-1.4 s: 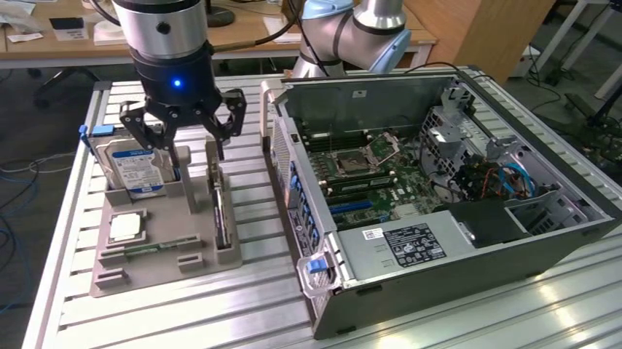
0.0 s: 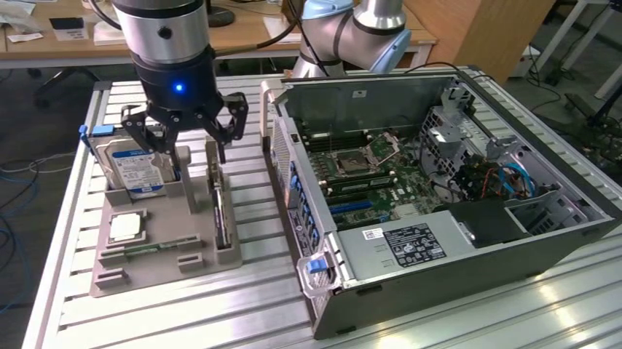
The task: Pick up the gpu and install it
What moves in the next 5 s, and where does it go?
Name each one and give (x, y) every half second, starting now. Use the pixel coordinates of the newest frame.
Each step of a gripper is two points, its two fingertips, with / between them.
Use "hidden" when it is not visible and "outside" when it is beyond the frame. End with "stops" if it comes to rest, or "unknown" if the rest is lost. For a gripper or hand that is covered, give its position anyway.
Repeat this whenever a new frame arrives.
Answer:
black two-finger gripper: (177, 170)/(223, 163) (177, 171)/(223, 164) (178, 172)/(223, 165) (178, 173)/(224, 166) (178, 174)/(224, 167) (178, 175)/(224, 169) (178, 177)/(224, 170) (179, 178)/(224, 172) (179, 179)/(224, 172) stops

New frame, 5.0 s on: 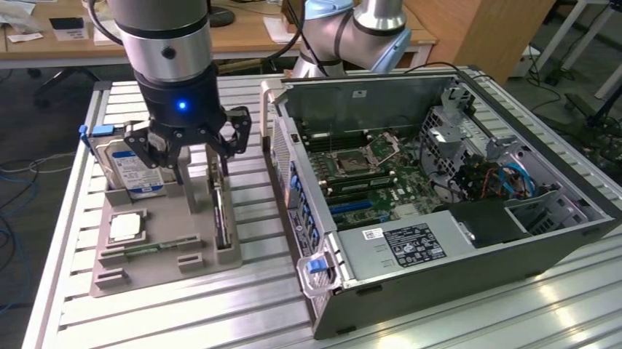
black two-finger gripper: (181, 183)/(226, 176) (181, 187)/(227, 180) (181, 190)/(227, 183) (182, 193)/(228, 186) (184, 195)/(229, 188) (185, 197)/(231, 189) (187, 199)/(232, 191) (189, 200)/(234, 192) (191, 201)/(236, 194) (194, 202)/(238, 195) (196, 204)/(239, 197)

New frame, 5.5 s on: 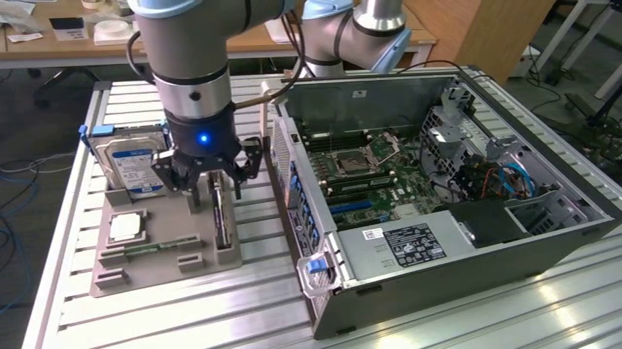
black two-finger gripper: (196, 206)/(239, 199) (197, 206)/(238, 199) (197, 208)/(238, 201) (197, 210)/(237, 204) (197, 214)/(236, 207) (198, 217)/(236, 211) (199, 219)/(236, 212) (200, 219)/(235, 213) (206, 219)/(231, 214) (212, 218)/(227, 215) (212, 218)/(227, 215)

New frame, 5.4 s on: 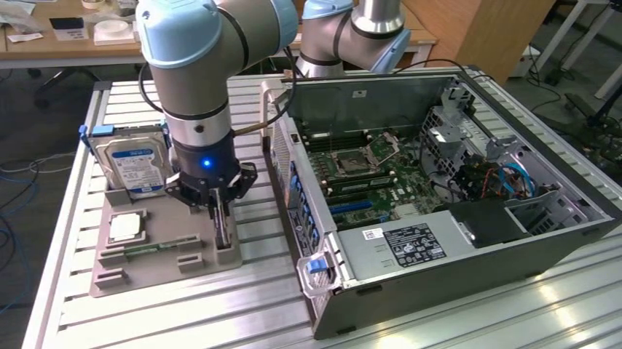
graphics card: (221, 215) (221, 215) (220, 214) (220, 212) (218, 207) (217, 201) (215, 194) (213, 185) (211, 176) (210, 164) (208, 151)
black two-finger gripper: (212, 218)/(227, 215) (212, 218)/(227, 215) (212, 217)/(227, 214) (211, 214)/(227, 211) (210, 209)/(227, 206) (209, 204)/(226, 201) (208, 198)/(224, 195) (206, 189)/(224, 186) (204, 181)/(223, 178) (202, 171)/(221, 168) (200, 160)/(220, 157)

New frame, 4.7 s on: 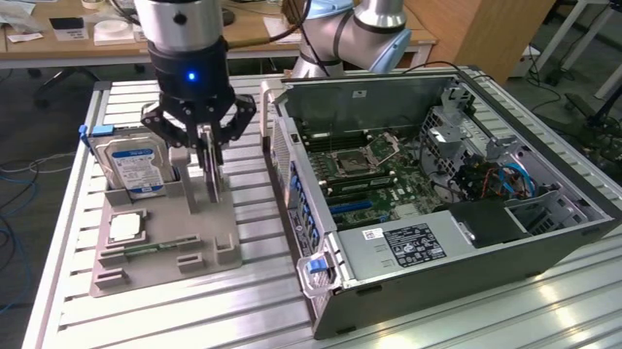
graphics card: (209, 159) (207, 146) (205, 132) (202, 117) (213, 114) (223, 111) (233, 108) (244, 105) (259, 103) (279, 102) (299, 102)
black two-finger gripper: (201, 167)/(221, 164) (199, 155)/(219, 152) (196, 142)/(217, 139) (193, 129)/(215, 126) (203, 126)/(224, 123) (213, 122)/(234, 119) (223, 119)/(243, 116) (232, 116)/(253, 113) (247, 114)/(268, 111) (266, 112)/(287, 109) (286, 111)/(306, 108)

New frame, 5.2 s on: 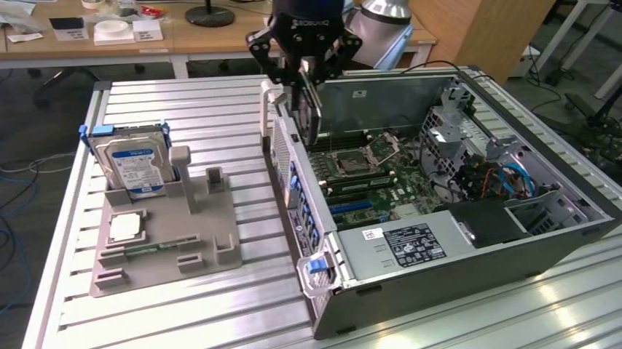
graphics card: (307, 102) (324, 102) (341, 101) (358, 101) (372, 100) (386, 100) (401, 100) (412, 100) (421, 100) (427, 101) (427, 101)
black two-finger gripper: (294, 111)/(314, 108) (311, 109)/(330, 107) (327, 108)/(346, 105) (343, 107)/(362, 104) (357, 106)/(375, 103) (370, 105)/(388, 102) (385, 105)/(402, 102) (396, 105)/(413, 102) (404, 105)/(421, 102) (409, 106)/(427, 103) (409, 106)/(427, 103)

